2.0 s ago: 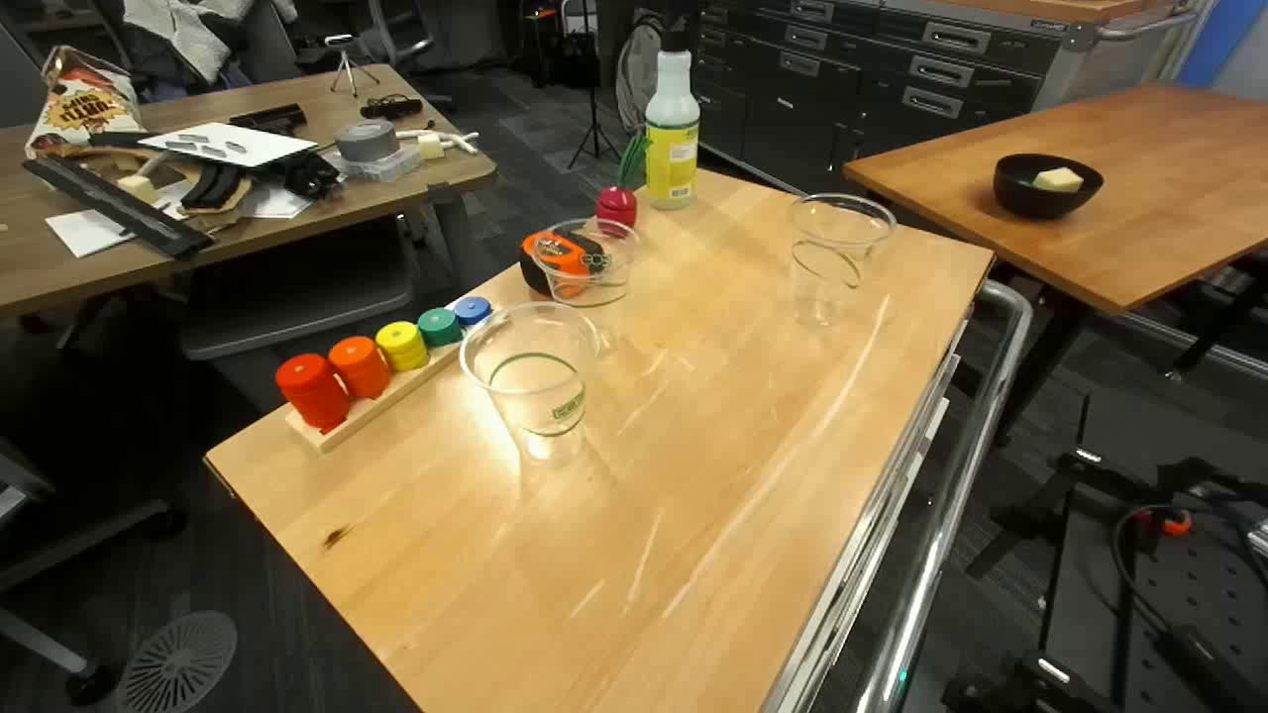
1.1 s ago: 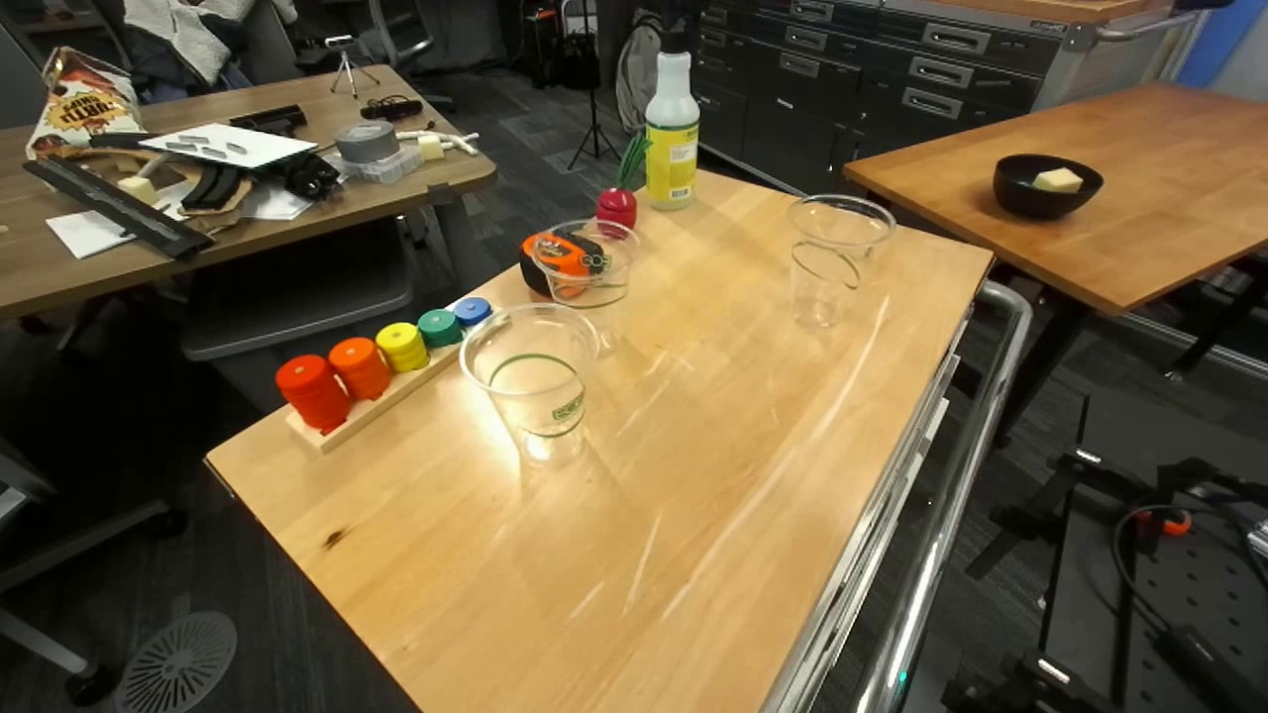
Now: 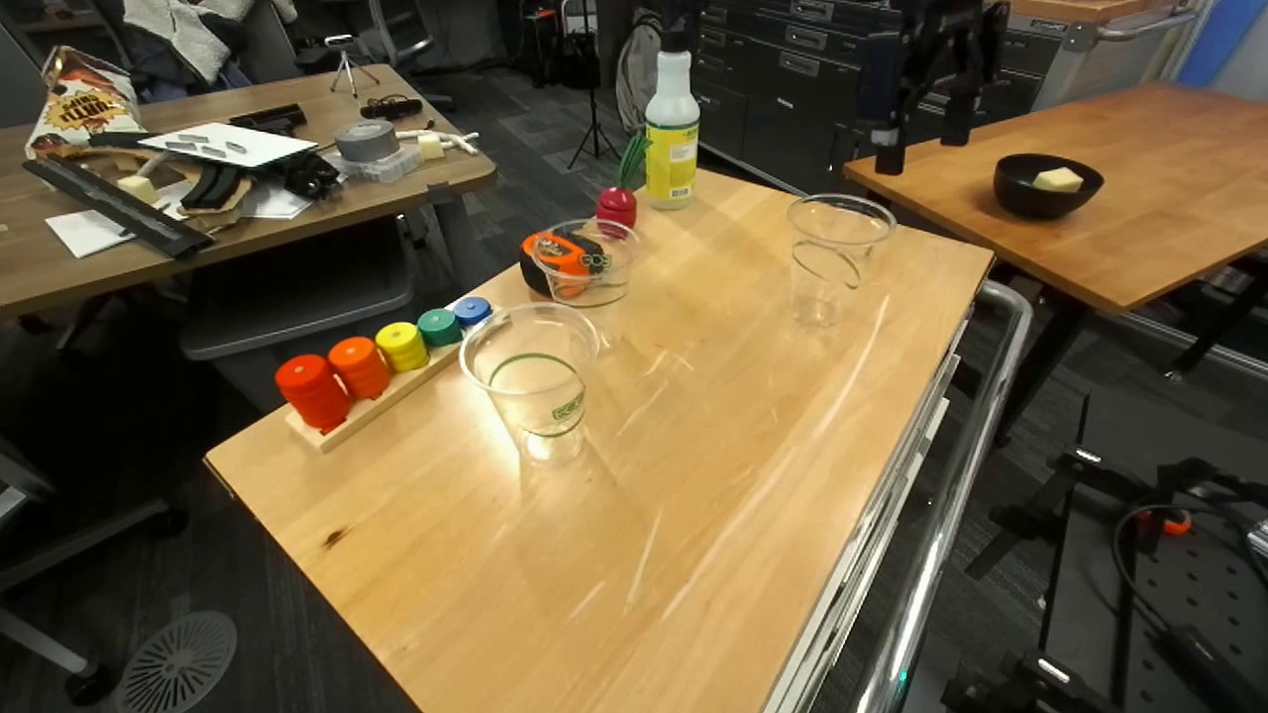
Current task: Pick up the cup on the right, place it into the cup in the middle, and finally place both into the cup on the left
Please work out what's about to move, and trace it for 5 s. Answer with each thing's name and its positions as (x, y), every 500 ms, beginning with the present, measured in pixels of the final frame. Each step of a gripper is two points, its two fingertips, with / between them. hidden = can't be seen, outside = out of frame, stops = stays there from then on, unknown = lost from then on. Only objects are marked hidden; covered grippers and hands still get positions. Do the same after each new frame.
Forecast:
clear plastic cup: (832, 259) (832, 259) (832, 259) (821, 251) (777, 179) (686, 86) (608, 139) (590, 219) (596, 267) stops
gripper: (948, 149)/(889, 177) (920, 194)/(864, 225) (881, 230)/(853, 246) (856, 248)/(852, 249) (829, 170)/(823, 169) (736, 67)/(730, 66) (652, 137)/(646, 136) (632, 192)/(626, 193) (653, 200)/(607, 206) (682, 179)/(597, 198) (696, 204)/(618, 229)

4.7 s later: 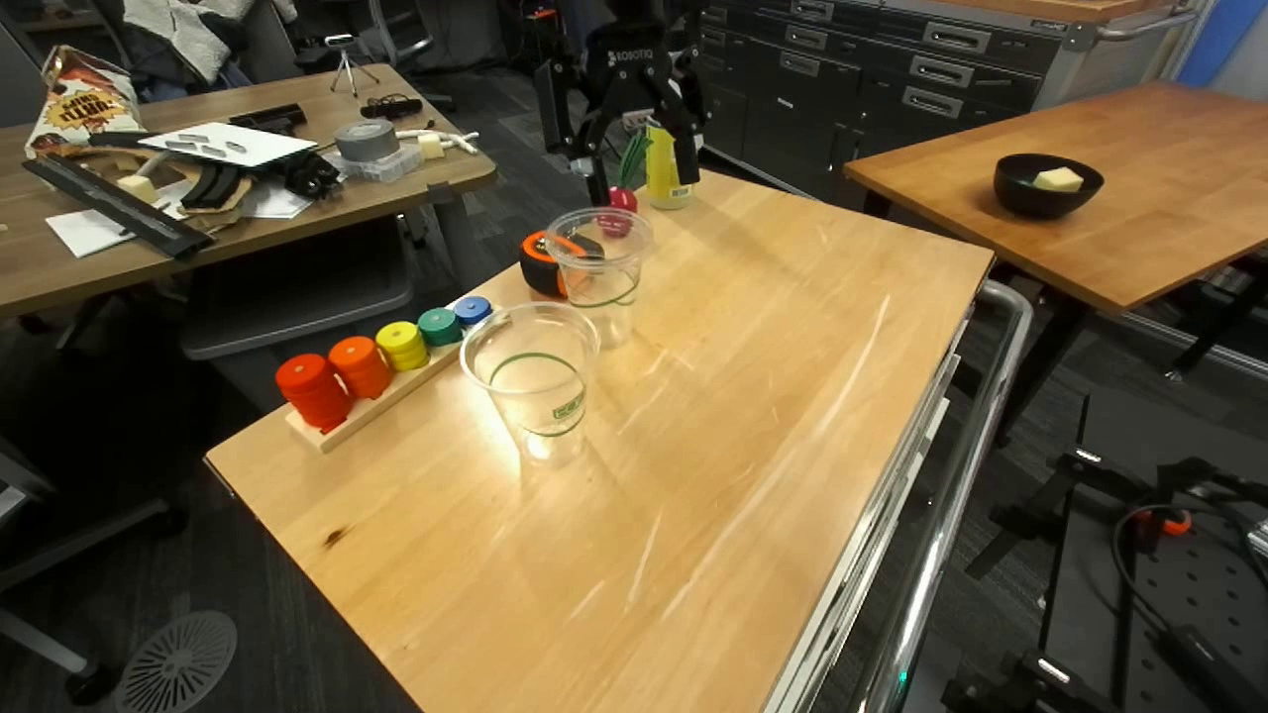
clear plastic cup: (602, 271) (602, 271) (601, 264) (599, 256) (594, 227) (575, 141) (563, 125) (557, 206) (549, 248) (525, 266) (501, 285)
clear plastic cup: (602, 281) (602, 281) (601, 274) (599, 265) (594, 237) (577, 153) (565, 139) (559, 220) (551, 261) (527, 279) (503, 297)
gripper: (689, 187)/(609, 210) (694, 216)/(618, 240) (672, 245)/(620, 261) (642, 258)/(632, 261) (642, 233)/(637, 234) (640, 120)/(634, 121) (619, 105)/(611, 106) (625, 198)/(618, 200) (612, 232)/(605, 235) (598, 269)/(591, 272) (565, 271)/(558, 274)

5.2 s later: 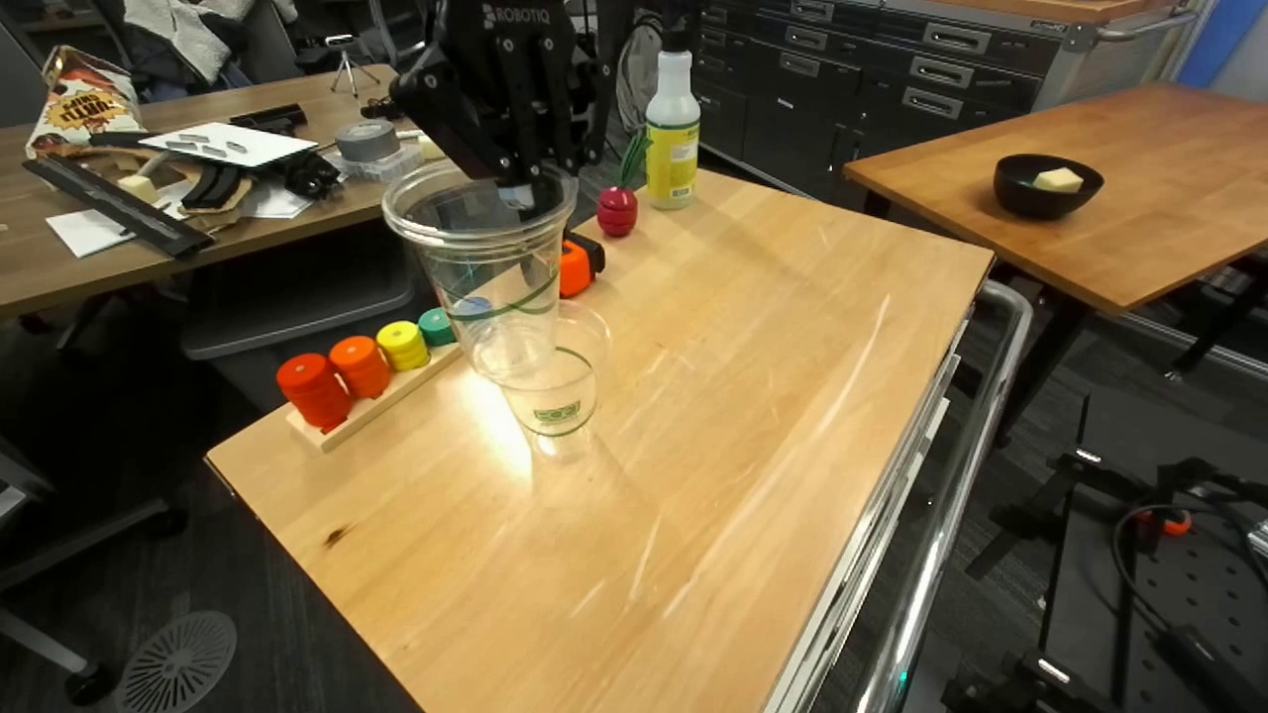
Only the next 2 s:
clear plastic cup: (493, 263) (526, 283) (547, 343) (566, 346) (561, 343)
clear plastic cup: (495, 275) (528, 295) (549, 355) (566, 358) (563, 355)
gripper: (556, 250)/(549, 253) (582, 258)/(576, 261) (600, 262)/(569, 279) (629, 215)/(552, 253) (772, 68)/(697, 91)

